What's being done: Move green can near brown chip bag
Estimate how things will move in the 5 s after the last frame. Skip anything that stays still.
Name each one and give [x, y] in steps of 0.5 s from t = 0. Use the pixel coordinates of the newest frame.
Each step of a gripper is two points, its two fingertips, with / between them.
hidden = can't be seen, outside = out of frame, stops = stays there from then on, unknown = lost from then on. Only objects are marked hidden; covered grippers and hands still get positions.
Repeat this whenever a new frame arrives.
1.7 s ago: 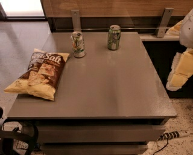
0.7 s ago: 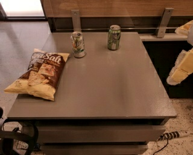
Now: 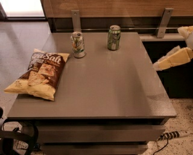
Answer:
robot gripper with yellow fingers: [154, 66]/[179, 29] [142, 49]/[173, 18] [136, 40]/[168, 14] [132, 36]/[164, 14] [128, 33]/[159, 13] [117, 34]/[143, 18] [110, 36]/[133, 21] [104, 37]/[127, 24] [104, 36]/[119, 27] [105, 34]/[113, 28] [104, 33]/[112, 28]

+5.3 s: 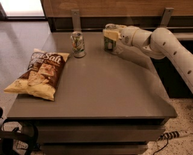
green soda can: [110, 37] [111, 35] [112, 30] [100, 33] [90, 39] [85, 44] [83, 48] [77, 57] [73, 64] [76, 68] [80, 72]
robot gripper with yellow fingers: [104, 32]/[112, 27] [104, 30]/[112, 25] [104, 25]/[114, 19] [91, 28]/[100, 20] [81, 35]/[89, 25] [75, 41]/[83, 30] [73, 45]/[81, 35] [66, 54]/[75, 44] [63, 61]/[72, 51] [66, 66]/[75, 56] [69, 70]/[79, 60]

